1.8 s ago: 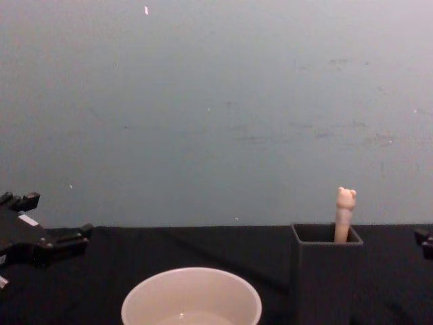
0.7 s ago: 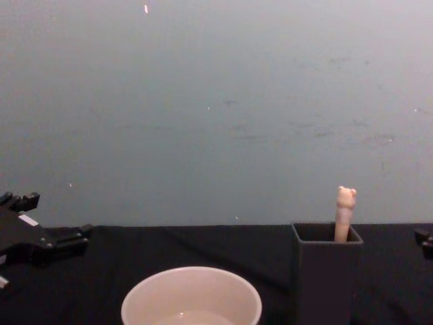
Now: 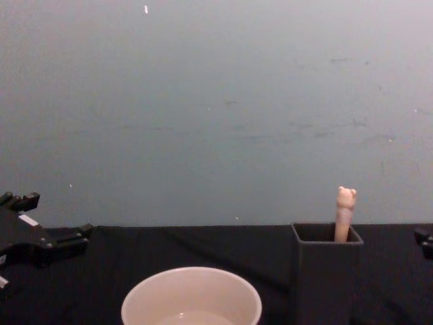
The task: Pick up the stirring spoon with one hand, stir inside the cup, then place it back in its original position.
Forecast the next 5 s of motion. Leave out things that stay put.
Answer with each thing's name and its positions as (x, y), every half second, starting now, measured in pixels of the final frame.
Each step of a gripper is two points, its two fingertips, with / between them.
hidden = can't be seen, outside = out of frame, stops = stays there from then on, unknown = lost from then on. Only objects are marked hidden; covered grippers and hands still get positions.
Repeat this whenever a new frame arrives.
spoon with bear-shaped handle: (339, 251) (339, 251) (339, 251) (339, 251) (339, 251) (339, 251) (339, 251) (340, 251) (336, 241) (322, 202) (306, 157)
robot's right gripper: (423, 235)/outside (420, 233)/outside (400, 221)/outside (357, 215)/(398, 202) (321, 212)/(363, 197) (313, 215)/(355, 199) (317, 213)/(351, 200) (327, 210)/(342, 204) (327, 203)/(335, 199) (333, 138)/(342, 135) (333, 77)/(342, 75)

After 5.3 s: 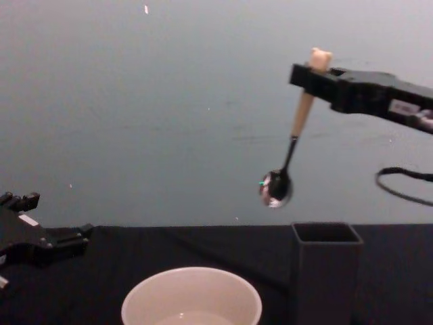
spoon with bear-shaped handle: (296, 129) (243, 185) (208, 229) (199, 256) (222, 265) (207, 270) (189, 271) (208, 259) (215, 274) (197, 282) (198, 266)
robot's right gripper: (295, 75)/(304, 74) (227, 117)/(236, 114) (194, 188)/(203, 182) (185, 215)/(195, 207) (210, 215)/(219, 207) (206, 230)/(215, 221) (174, 217)/(184, 210) (195, 210)/(205, 203) (214, 221)/(223, 214) (178, 233)/(188, 224) (191, 216)/(201, 209)

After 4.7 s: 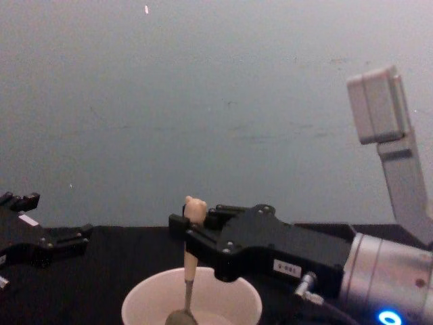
spoon with bear-shaped handle: (188, 273) (205, 261) (227, 272) (209, 271) (190, 270) (198, 266) (209, 265) (202, 275) (198, 279) (204, 259) (210, 257)
robot's right gripper: (176, 223)/(187, 216) (195, 213)/(205, 207) (218, 224)/(227, 217) (207, 241)/(216, 233) (174, 221)/(185, 214) (193, 212)/(202, 206) (207, 216)/(216, 210) (215, 233)/(224, 225) (179, 225)/(190, 218) (195, 210)/(205, 203) (200, 208)/(210, 201)

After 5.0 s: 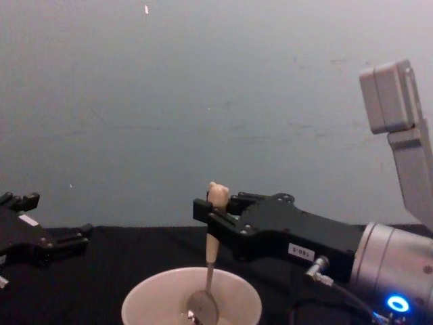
spoon with bear-shaped handle: (210, 257) (227, 198) (293, 132) (318, 137) (332, 160) (338, 188) (331, 221) (328, 244) (332, 251) (335, 252) (337, 253)
robot's right gripper: (200, 208)/(210, 201) (227, 138)/(236, 133) (300, 65)/(308, 63) (359, 69)/(366, 66) (352, 106)/(359, 101) (336, 140)/(343, 136) (322, 181)/(328, 176) (319, 203)/(325, 198) (325, 212)/(332, 207) (323, 213)/(333, 207) (314, 217)/(337, 202)

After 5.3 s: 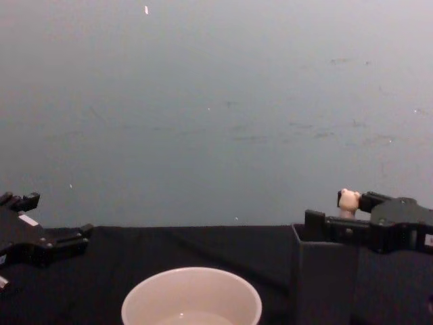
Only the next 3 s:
robot's right gripper: (310, 220)/(342, 199) (338, 136)/(378, 122) (380, 187)/(431, 173) (370, 227)/(419, 211) stops

